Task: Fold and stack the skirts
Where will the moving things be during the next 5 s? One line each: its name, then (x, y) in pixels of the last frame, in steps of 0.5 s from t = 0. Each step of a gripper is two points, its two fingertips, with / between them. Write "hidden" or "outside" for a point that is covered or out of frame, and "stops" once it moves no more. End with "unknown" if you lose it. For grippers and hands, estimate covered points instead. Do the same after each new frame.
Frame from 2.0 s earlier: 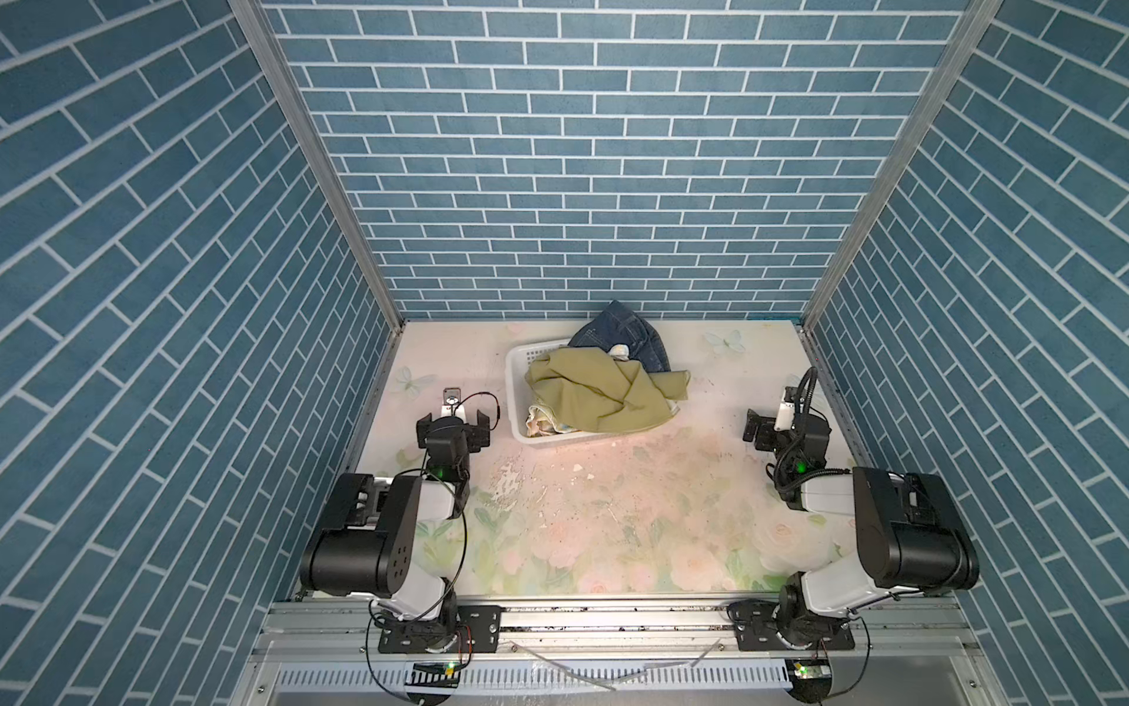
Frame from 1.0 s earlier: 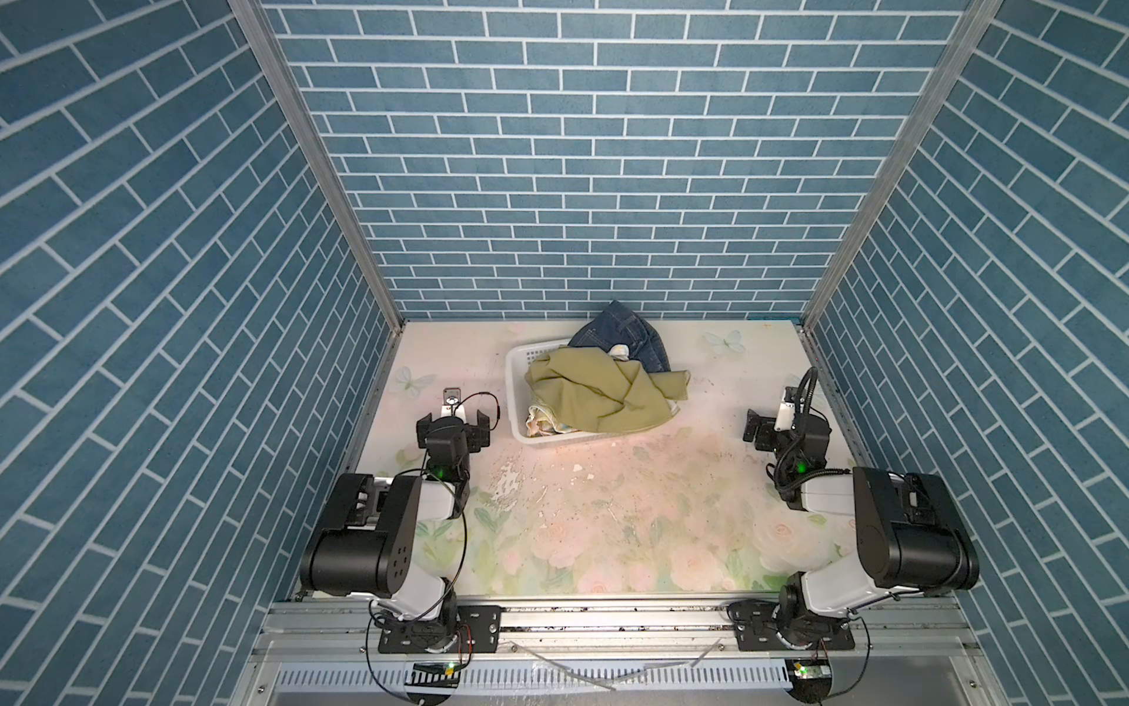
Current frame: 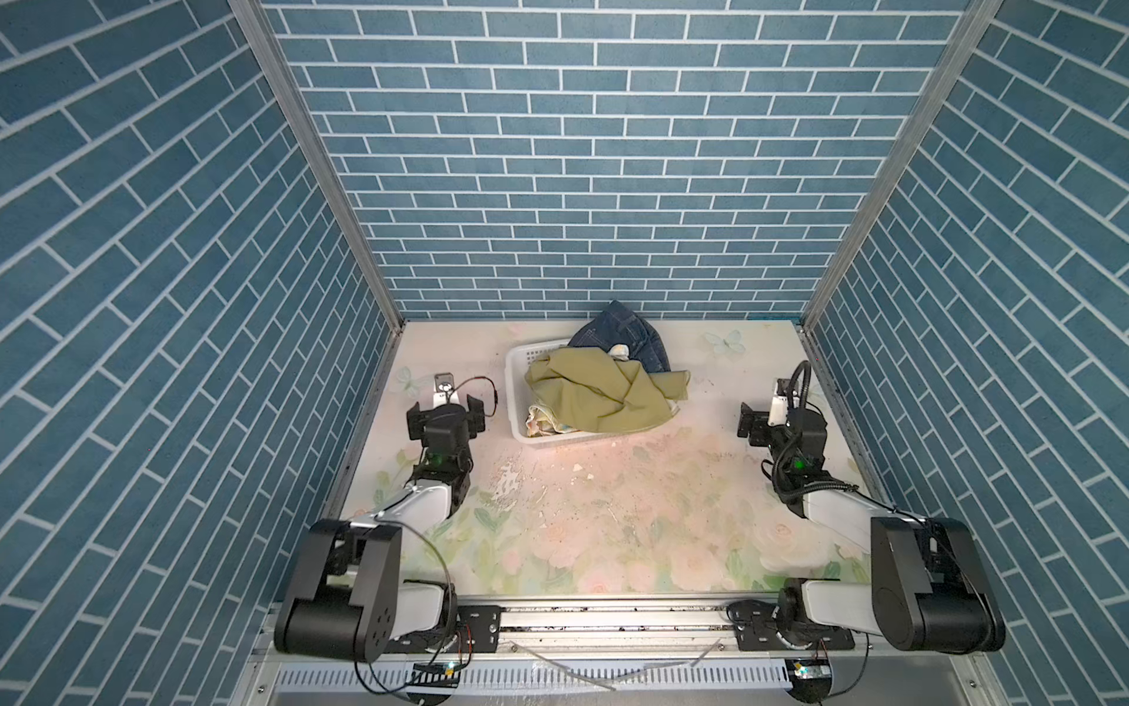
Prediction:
olive green skirt: (602, 390) (590, 387) (560, 379) (531, 372) (505, 366) (482, 361) (464, 356) (464, 355) (458, 344) stops
white laundry basket: (587, 388) (576, 385) (549, 377) (521, 369) (496, 363) (472, 359) (453, 356) (453, 355) (449, 344) stops
dark blue denim skirt: (621, 349) (610, 347) (583, 342) (556, 336) (532, 332) (511, 329) (494, 326) stops
pastel floral skirt: (579, 395) (568, 391) (542, 381) (517, 371) (492, 365) (469, 362) (450, 359) (452, 357) (449, 346) stops
robot's left gripper: (421, 404)/(467, 398) (427, 387)/(469, 375) (471, 436)/(503, 422) (456, 414)/(493, 398) (439, 422)/(479, 406) (463, 442)/(495, 424) (462, 439)/(490, 420) (416, 427)/(440, 402) (405, 409)/(430, 385) (458, 394)/(492, 380) (469, 360)/(503, 354)
robot's right gripper: (743, 405)/(786, 407) (709, 385)/(743, 388) (656, 389)/(681, 395) (603, 376)/(612, 378) (529, 356)/(537, 359) (557, 351)/(579, 355) (583, 362)/(608, 359) (591, 376)/(616, 370) (593, 385)/(618, 379) stops

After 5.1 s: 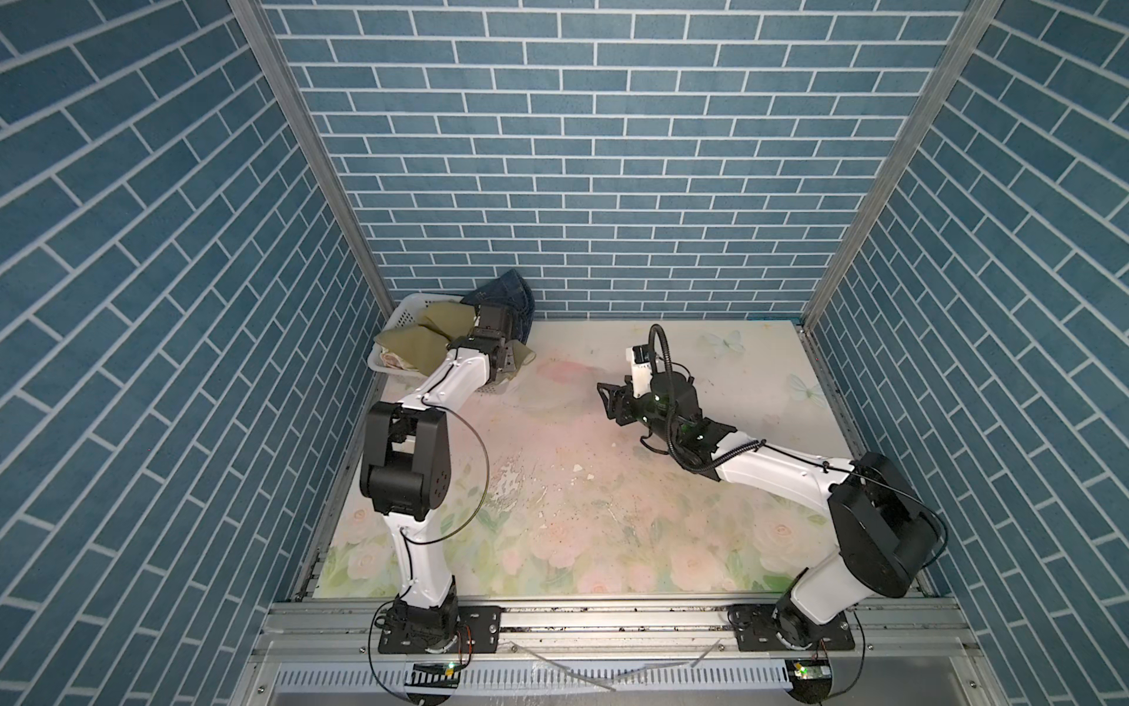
olive green skirt: (453, 342) (506, 332) (553, 340) (569, 370) (585, 399) (589, 411) (614, 409) (649, 410) (676, 415) stops
robot's left gripper: (477, 360)/(500, 357) (483, 295)/(485, 295) (608, 259)/(610, 259) (536, 351)/(573, 343) (524, 364)/(568, 362) (516, 416)/(559, 415) (513, 415)/(557, 415) (568, 435)/(607, 452) (626, 474)/(659, 507) (633, 453)/(664, 484) (623, 439)/(624, 439)
robot's right gripper: (598, 385)/(623, 378) (624, 372)/(651, 368) (735, 339)/(766, 347) (743, 373)/(780, 383) (667, 422)/(696, 424) (630, 404)/(652, 409) (650, 356)/(650, 356) (682, 353)/(699, 356) (758, 347)/(795, 361) (762, 371)/(800, 384) (764, 372)/(802, 384)

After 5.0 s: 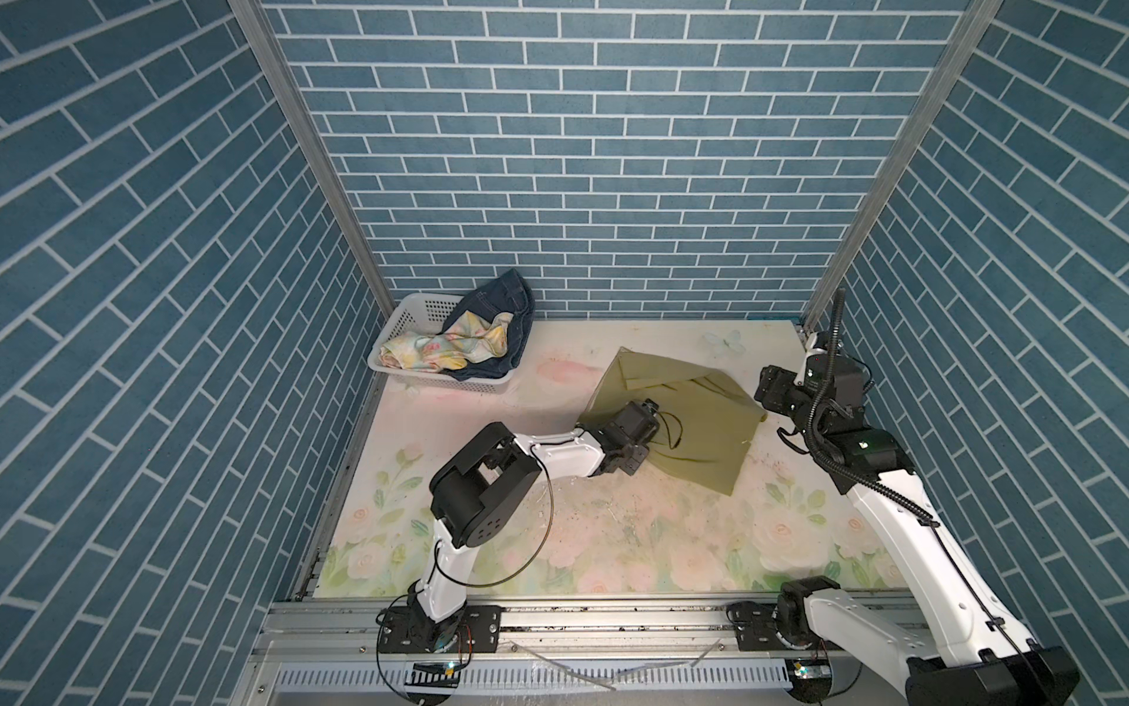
olive green skirt: (676, 417) (662, 408) (649, 399) (646, 397) (642, 399) (634, 402) (627, 406) (639, 401) (643, 398) (639, 382) (656, 342)
robot's left gripper: (628, 444)/(629, 445) (576, 370)/(610, 382) (591, 451)/(625, 460) (608, 475)/(637, 469) (639, 468)/(640, 468) (594, 472)/(595, 472) (593, 471)/(594, 471) (584, 450)/(585, 450) (572, 356)/(574, 356) (569, 313)/(571, 313) (589, 340)/(590, 340)
robot's right gripper: (765, 371)/(802, 382) (746, 392)/(781, 402) (732, 405)/(762, 416) (739, 402)/(770, 414) (739, 409)/(769, 423) (722, 429)/(748, 441) (707, 453)/(721, 459) (717, 439)/(718, 439) (760, 347)/(761, 347) (739, 305)/(739, 305) (764, 355)/(765, 356)

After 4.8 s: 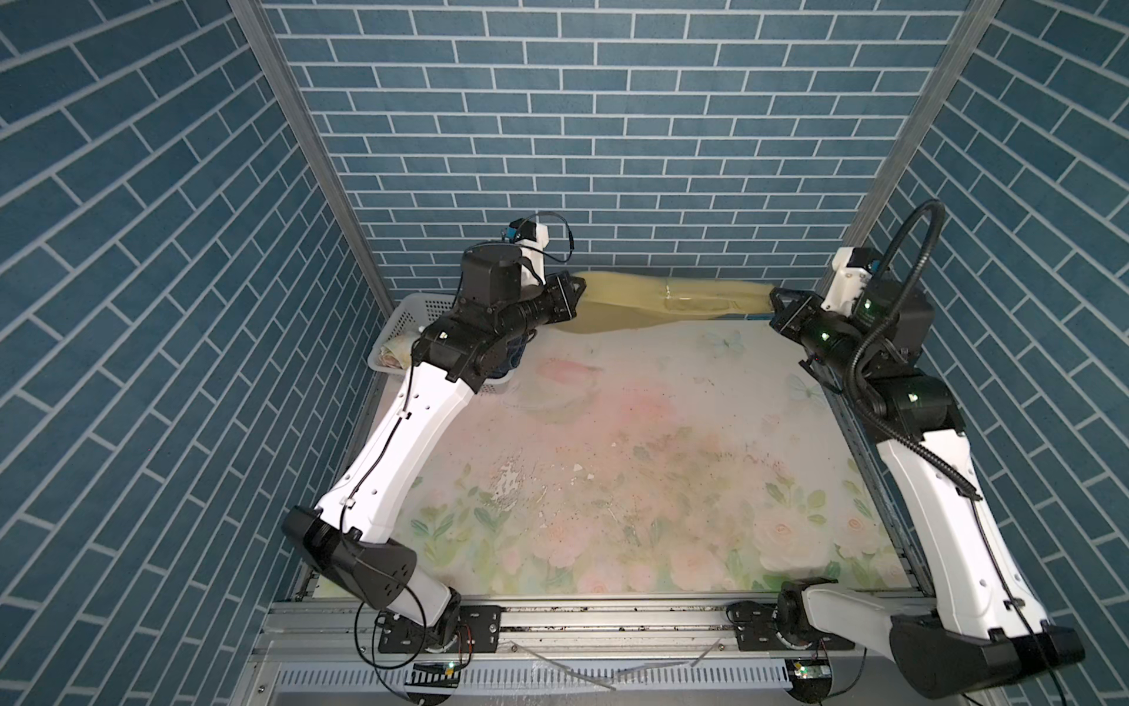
olive green skirt: (656, 300) (656, 427) (656, 434) (654, 432) (653, 431) (635, 429) (616, 431) (619, 431) (644, 438) stops
robot's left gripper: (582, 283)/(583, 283) (587, 482)/(589, 482) (574, 471)/(597, 469) (572, 472)/(595, 471) (582, 470)/(598, 469) (594, 467)/(598, 467) (590, 470)/(594, 470) (591, 471)/(595, 471) (660, 493)/(692, 517) (575, 440)/(609, 448) (548, 412)/(580, 417)
robot's right gripper: (775, 292)/(775, 292) (739, 484)/(739, 484) (730, 472)/(756, 489) (732, 476)/(739, 480) (728, 444)/(729, 444) (671, 423)/(672, 423) (599, 434)/(609, 435) (664, 408)/(686, 417) (745, 406)/(778, 424) (717, 451)/(752, 466) (714, 468)/(746, 483)

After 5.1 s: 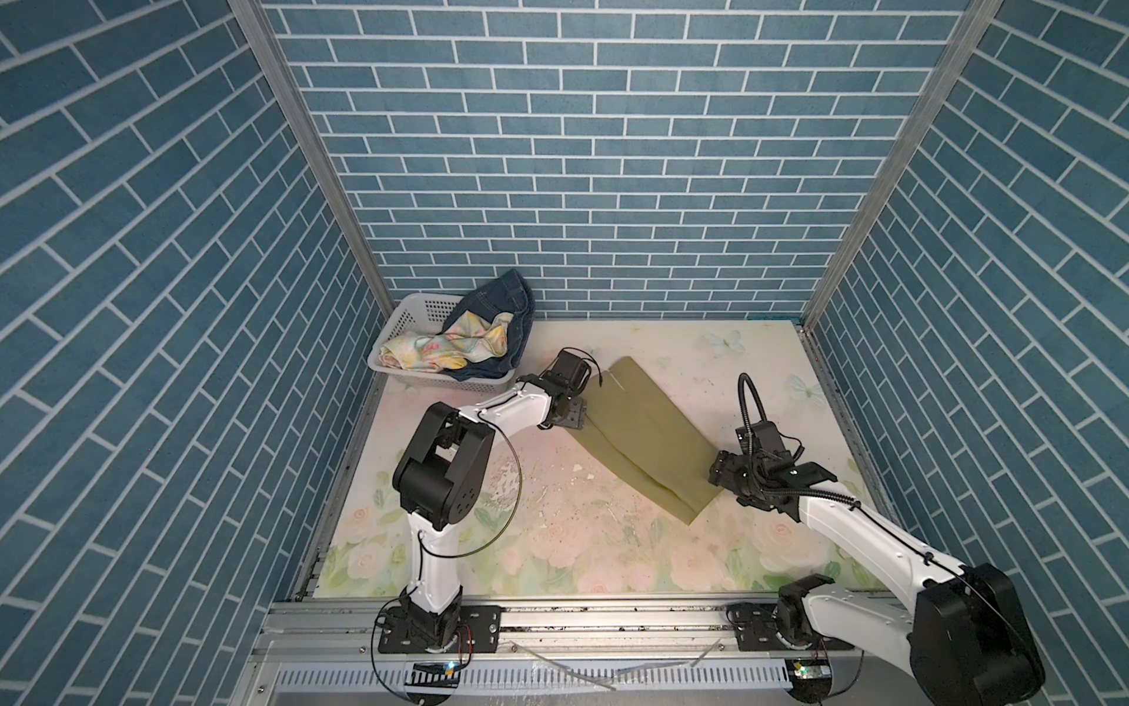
olive green skirt: (644, 438) (643, 437) (638, 431) (637, 420) (637, 420) (634, 425) (624, 430) stops
robot's left gripper: (544, 410)/(575, 416) (554, 419)/(555, 419) (546, 442)/(547, 442) (552, 477)/(568, 481) (536, 427)/(564, 431) (552, 435)/(553, 435) (533, 471)/(555, 472) (538, 432)/(559, 430) (540, 436)/(552, 435) (548, 432)/(548, 432) (549, 429)/(550, 429)
robot's right gripper: (712, 469)/(744, 485) (703, 466)/(730, 480) (703, 445)/(728, 457) (715, 402)/(744, 415) (716, 450)/(745, 464) (717, 450)/(746, 465) (714, 456)/(740, 469) (704, 460)/(728, 471) (699, 463)/(719, 471) (701, 464)/(717, 470) (704, 449)/(719, 456)

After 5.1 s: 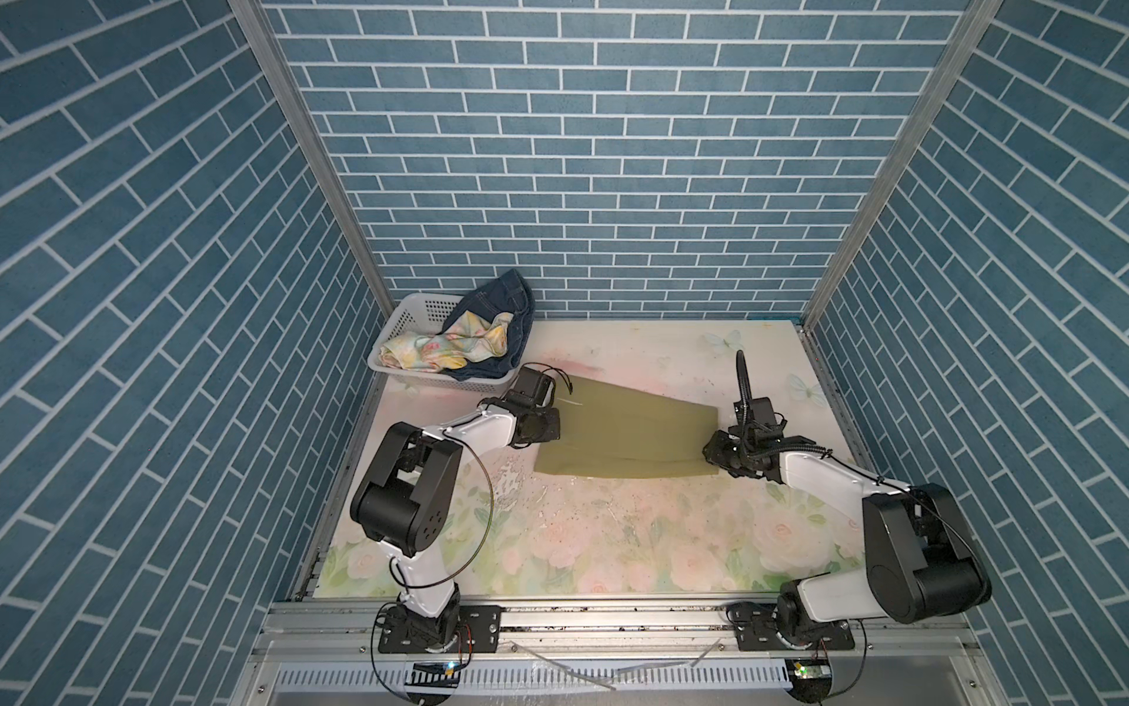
robot's left gripper: (549, 429)/(550, 429) (548, 430)/(549, 430) (549, 409)/(550, 409) (544, 430)/(546, 430) (547, 461)/(548, 460) (534, 448)/(560, 446) (537, 429)/(566, 430) (534, 429)/(563, 430) (556, 424)/(557, 424) (567, 426)/(568, 426) (579, 430)/(580, 430)
robot's right gripper: (703, 451)/(718, 457) (709, 450)/(710, 450) (714, 426)/(715, 427) (719, 432)/(719, 432) (717, 463)/(717, 463) (712, 445)/(733, 456) (705, 444)/(723, 457) (703, 442)/(710, 448) (706, 446)/(706, 446) (709, 432)/(710, 433) (665, 413)/(666, 413)

